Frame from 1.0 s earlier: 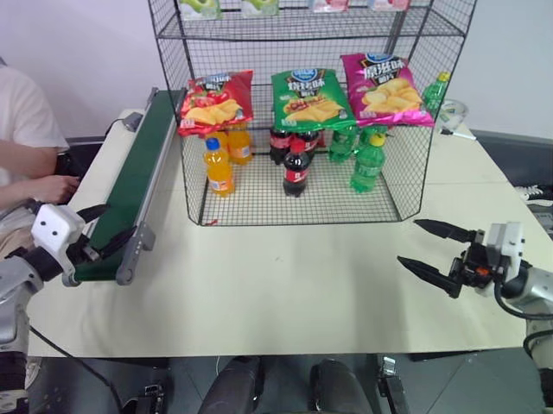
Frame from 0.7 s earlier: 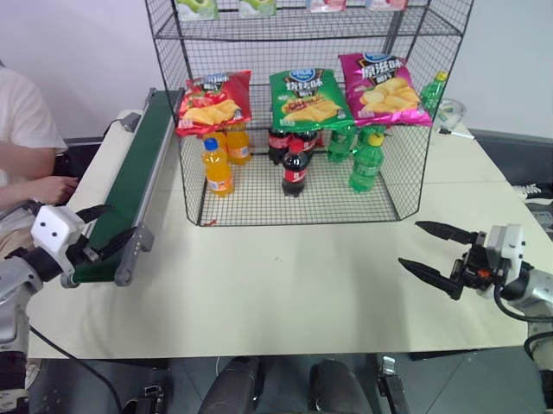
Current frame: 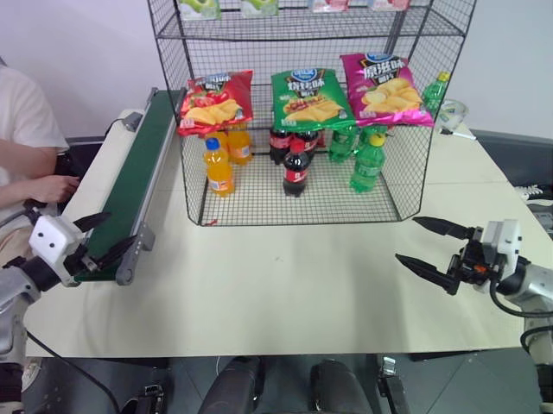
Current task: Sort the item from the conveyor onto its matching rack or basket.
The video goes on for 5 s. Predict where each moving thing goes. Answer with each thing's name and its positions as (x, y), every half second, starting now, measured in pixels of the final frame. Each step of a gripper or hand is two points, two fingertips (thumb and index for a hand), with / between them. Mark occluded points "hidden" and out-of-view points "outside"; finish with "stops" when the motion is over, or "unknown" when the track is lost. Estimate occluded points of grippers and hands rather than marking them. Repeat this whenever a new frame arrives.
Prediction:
red chip bag: (216, 103) (216, 103) (216, 103) (105, 76) (154, 85) (160, 101) (151, 116) (148, 132) (141, 151) (132, 174) (120, 201)
left gripper: (111, 213)/(137, 235) (105, 210)/(134, 232) (104, 210)/(133, 232) (111, 204)/(141, 225) (111, 207)/(141, 227) (105, 214)/(134, 236) (95, 224)/(124, 248) (79, 241)/(100, 266) (75, 254)/(93, 276) (69, 264)/(87, 284) (72, 267)/(91, 286)
right gripper: (412, 218)/(395, 254) (407, 222)/(391, 257) (401, 214)/(386, 249) (398, 209)/(382, 245) (393, 206)/(377, 241) (386, 210)/(371, 247) (374, 218)/(361, 255) (331, 236)/(329, 283) (320, 240)/(320, 286) stops
human hand: (76, 178)/(79, 183) (38, 162)/(45, 173) (181, 105)/(206, 146) (62, 36)/(71, 57) (141, 82)/(144, 93) (130, 124)/(132, 131) (82, 163)/(85, 170) (75, 174)/(79, 180) stops

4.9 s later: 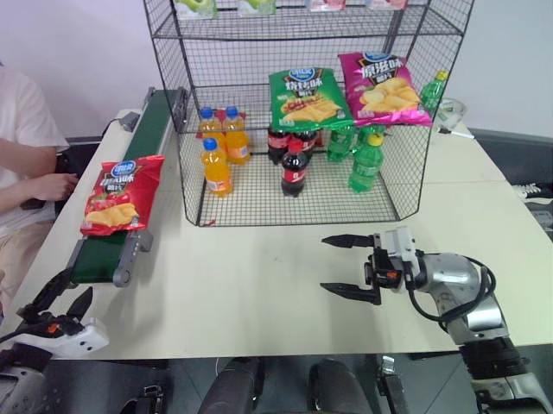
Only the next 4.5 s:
red chip bag: (123, 196) (111, 223) (101, 242) (105, 240) (147, 184) (189, 128) (214, 103) (215, 95) (224, 95) (226, 97)
left gripper: (73, 267)/(92, 286) (68, 264)/(89, 282) (76, 258)/(92, 278) (96, 247)/(98, 255) (137, 185)/(138, 194) (177, 124)/(179, 134) (204, 100)/(206, 109) (209, 91)/(211, 100) (210, 88)/(217, 102) (198, 87)/(218, 116)
right gripper: (321, 240)/(320, 284) (321, 240)/(320, 284) (321, 239)/(319, 283) (326, 234)/(321, 276) (347, 210)/(332, 248) (369, 185)/(343, 219) (368, 174)/(339, 205) (366, 175)/(338, 207) (366, 178)/(337, 210) (364, 179)/(336, 212)

